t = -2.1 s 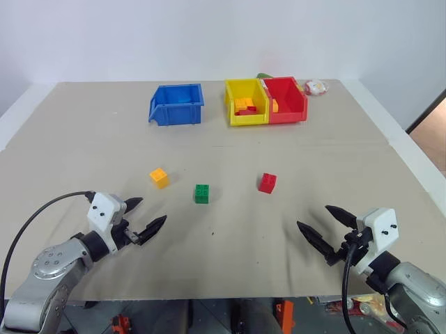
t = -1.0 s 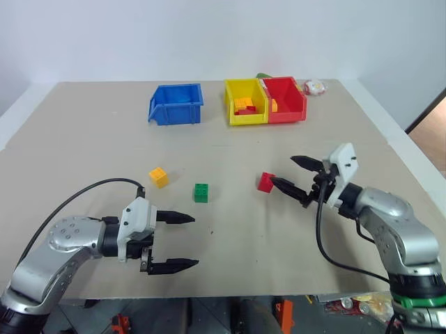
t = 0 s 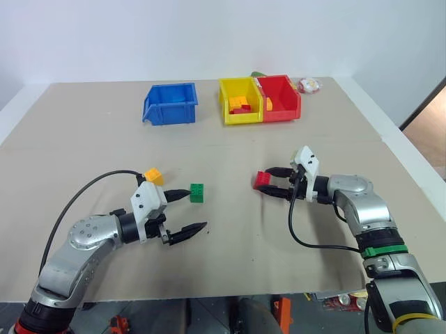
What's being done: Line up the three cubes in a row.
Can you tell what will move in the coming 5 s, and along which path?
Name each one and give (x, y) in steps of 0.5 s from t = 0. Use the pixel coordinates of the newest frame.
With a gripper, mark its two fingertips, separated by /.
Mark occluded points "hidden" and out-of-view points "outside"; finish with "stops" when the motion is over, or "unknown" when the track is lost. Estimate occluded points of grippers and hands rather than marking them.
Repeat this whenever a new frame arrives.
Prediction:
red cube: (262, 181) (259, 182) (248, 209) (250, 211) stops
green cube: (197, 193) (195, 193) (193, 192) (193, 192) (193, 192) (193, 192) (193, 192) (193, 192) (194, 192) (193, 197) (202, 212)
left gripper: (192, 192)/(208, 222) (190, 193)/(207, 223) (194, 206)/(207, 240) (187, 202)/(204, 232) (180, 196)/(201, 219) (173, 189)/(198, 207) (178, 187)/(204, 202) (182, 186)/(208, 199) (186, 184)/(208, 193) (186, 188)/(205, 199) (202, 202)/(214, 220)
right gripper: (265, 170)/(256, 187) (263, 172)/(255, 184) (248, 197)/(245, 214) (248, 194)/(245, 216) (248, 187)/(245, 216) (247, 180)/(245, 216) (248, 172)/(243, 207) (248, 166)/(242, 201) (249, 165)/(243, 200) (247, 167)/(242, 203) (242, 179)/(240, 216)

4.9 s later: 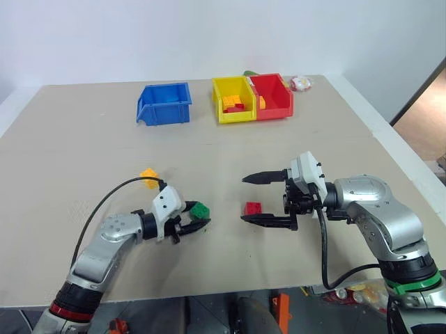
green cube: (199, 212) (213, 214) (215, 224) (215, 218) stops
yellow cube: (149, 178) (148, 178) (148, 178) (148, 177) (148, 177) (144, 177) (144, 178) (144, 178) (146, 182) (158, 202) (169, 222)
left gripper: (199, 202)/(211, 219) (217, 205)/(224, 223) (222, 216)/(223, 236) (224, 211)/(223, 230) (222, 207)/(222, 229) (194, 201)/(196, 233) (174, 189)/(184, 212) (153, 176)/(171, 191) (145, 175)/(167, 185) (160, 194)/(175, 207) (175, 214)/(183, 230)
right gripper: (242, 180)/(240, 217) (243, 176)/(239, 213) (244, 175)/(240, 212) (246, 177)/(242, 213) (247, 179)/(242, 215) (245, 175)/(240, 211) (245, 172)/(242, 207) (246, 169)/(243, 203) (246, 169)/(243, 203) (243, 180)/(244, 216) (240, 191)/(246, 230)

